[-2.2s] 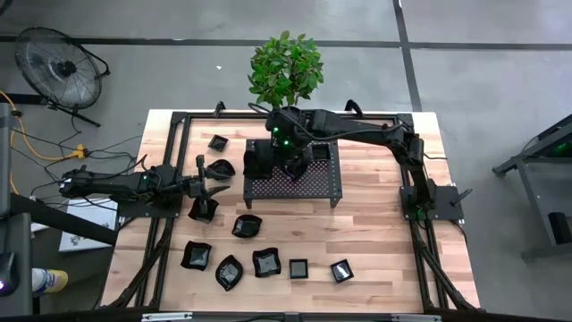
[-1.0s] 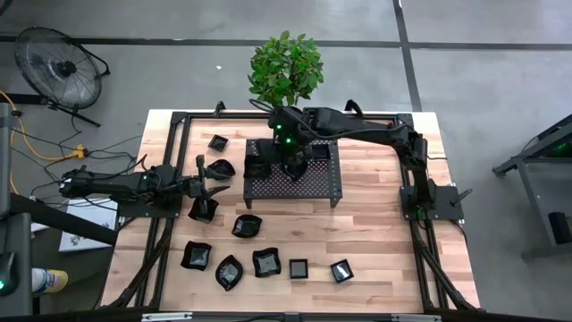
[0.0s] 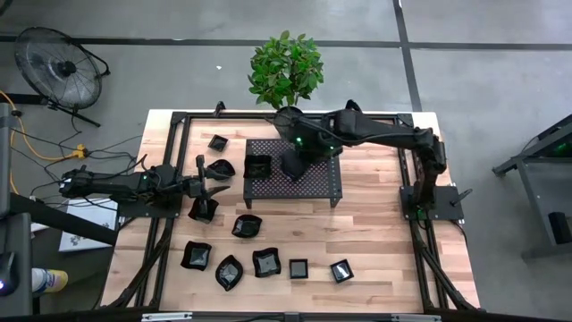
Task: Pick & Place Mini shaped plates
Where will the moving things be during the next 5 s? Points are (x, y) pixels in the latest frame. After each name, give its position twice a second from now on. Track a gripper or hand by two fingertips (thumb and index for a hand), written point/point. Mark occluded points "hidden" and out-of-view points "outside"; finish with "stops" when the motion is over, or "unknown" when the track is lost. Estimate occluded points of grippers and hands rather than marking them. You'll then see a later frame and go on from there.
robot's right gripper: (299, 165)/(304, 163) (330, 164)/(335, 160) (355, 185)/(359, 182) (370, 208)/(374, 205) (367, 227)/(370, 224) (362, 236)/(366, 232) (355, 251)/(362, 245) (354, 266)/(360, 260) (350, 268)/(355, 262) (343, 261)/(349, 256) (347, 272)/(355, 267)

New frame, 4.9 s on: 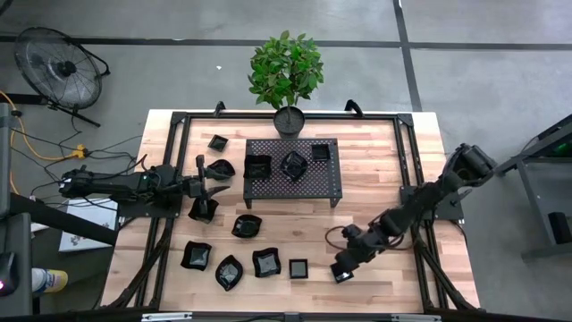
small black square plate: (341, 271) (342, 271) (343, 270) (341, 268) (330, 254) (319, 241) (316, 188) (317, 165) (318, 150) stops
robot's right gripper: (346, 270)/(354, 265) (347, 271)/(355, 266) (347, 268)/(351, 266) (347, 266)/(348, 266) (343, 267)/(343, 267) (327, 243)/(327, 243) (323, 185)/(323, 185) (326, 151)/(326, 151) stops

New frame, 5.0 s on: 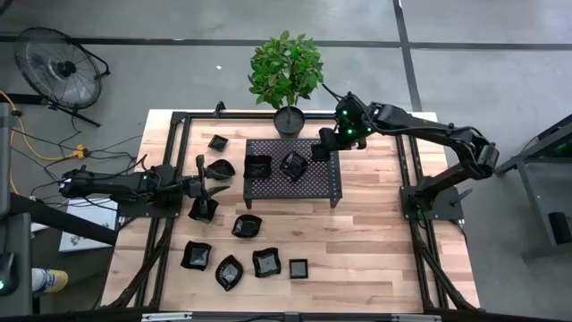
robot's right gripper: (323, 149)/(327, 149) (332, 155)/(337, 154) (335, 189)/(338, 186) (349, 211)/(350, 206) (353, 230)/(352, 223) (349, 241)/(348, 233) (342, 259)/(343, 254) (313, 260)/(317, 257) (308, 265)/(313, 264) stops

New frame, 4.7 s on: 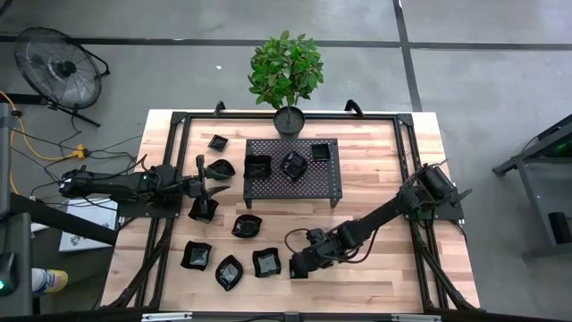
small black square plate: (299, 268) (299, 268) (299, 268) (299, 272) (299, 260) (309, 220) (324, 165) (321, 149) stops
robot's right gripper: (307, 269)/(312, 268) (305, 270)/(310, 269) (305, 268)/(308, 267) (305, 268)/(305, 268) (306, 259)/(306, 259) (317, 218)/(317, 218) (331, 162)/(331, 162) (329, 144)/(330, 144) (325, 145)/(326, 145) (333, 165)/(334, 165) (345, 189)/(346, 189)

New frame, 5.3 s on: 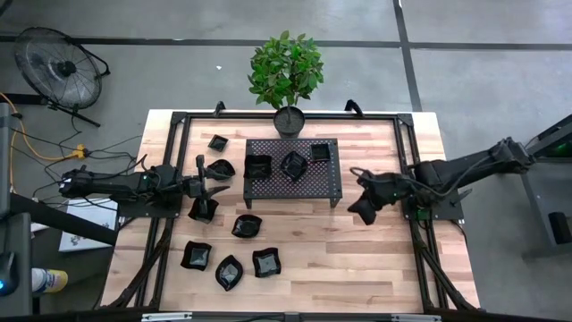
robot's right gripper: (348, 211)/(348, 210) (342, 213)/(342, 212) (348, 198)/(348, 198) (358, 188)/(358, 188) (365, 185)/(365, 184) (360, 188)/(360, 187) stops

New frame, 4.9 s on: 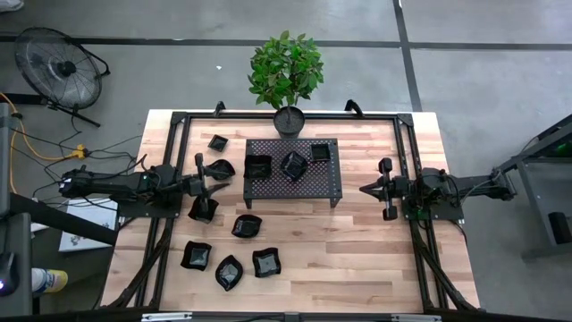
human hand: outside outside outside outside outside outside outside (139, 320)/(129, 316) (154, 315)/(141, 302) (167, 308)/(152, 291) (171, 304)/(156, 287)
robot's left gripper: (228, 176)/(229, 185) (229, 178)/(229, 186) (228, 176)/(229, 185) (224, 166)/(226, 175) (221, 160)/(222, 168) (219, 148)/(220, 157) (217, 139)/(219, 146) (211, 138)/(215, 143) stops

